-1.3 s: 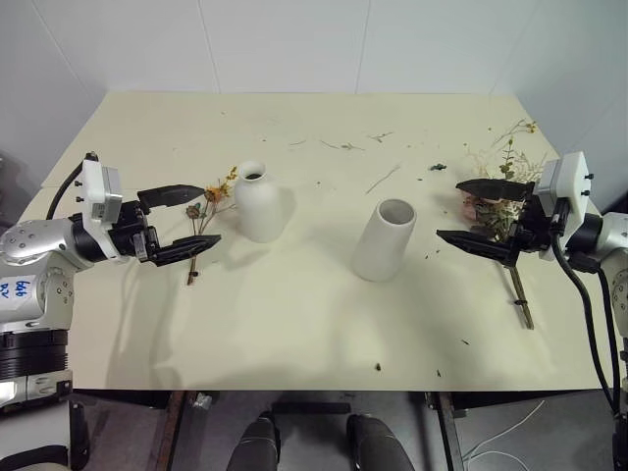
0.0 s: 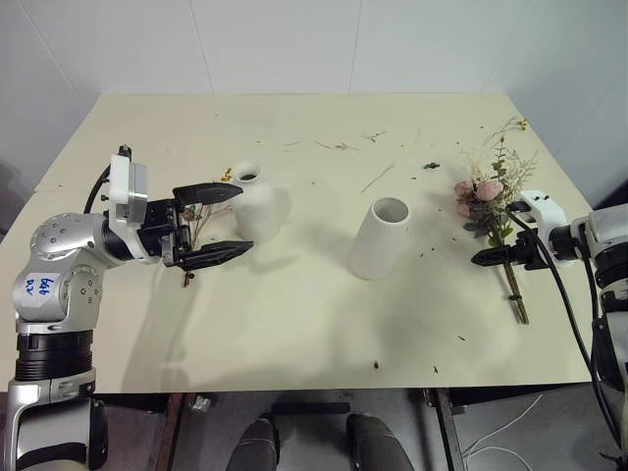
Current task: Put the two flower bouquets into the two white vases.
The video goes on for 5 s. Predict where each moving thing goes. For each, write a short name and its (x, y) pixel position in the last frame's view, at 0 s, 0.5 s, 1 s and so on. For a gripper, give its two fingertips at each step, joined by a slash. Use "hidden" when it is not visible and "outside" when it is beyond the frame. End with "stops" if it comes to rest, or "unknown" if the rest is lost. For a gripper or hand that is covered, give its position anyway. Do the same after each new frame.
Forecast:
pink rose bouquet: (499, 213) (498, 176) (500, 70) (480, 29) (420, 94) (383, 131) (376, 132) (382, 132) stops
yellow dried flower bouquet: (203, 219) (203, 219) (203, 219) (203, 219) (203, 219) (203, 219) (204, 219) (208, 217) (204, 191) (210, 110) (230, 34)
left gripper: (243, 189)/(254, 243) (251, 184)/(262, 238) (258, 183)/(269, 230) (260, 184)/(272, 227) (246, 180)/(261, 221) (213, 210)/(224, 232) (188, 251)/(190, 255) (199, 249)/(201, 252) (193, 223)/(195, 226) (204, 146)/(207, 149) (239, 79)/(245, 81)
right gripper: (473, 257)/(471, 261) (489, 223)/(486, 227) (475, 113)/(470, 117) (434, 91)/(427, 96) (416, 135)/(395, 156) (451, 158)/(423, 194) (474, 183)/(457, 235) (437, 204)/(430, 265) (421, 208)/(415, 271) (418, 202)/(408, 263) (415, 200)/(401, 259)

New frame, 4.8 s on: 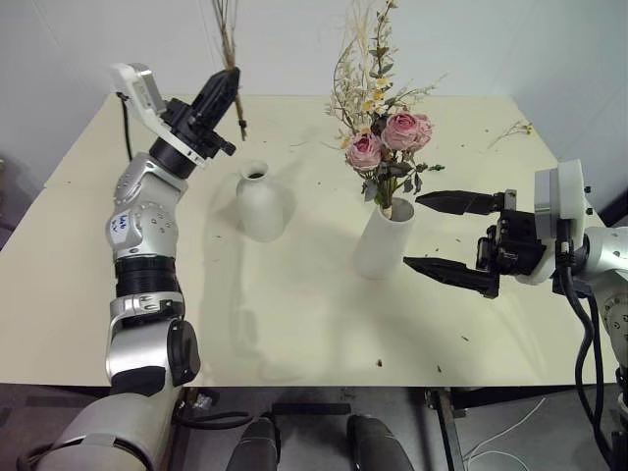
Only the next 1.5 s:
yellow dried flower bouquet: (227, 27) (232, 46) (232, 79) (247, 135)
left gripper: (234, 69)/(239, 71) (245, 97)/(250, 99) (243, 131)/(252, 134) (229, 134)/(257, 144)

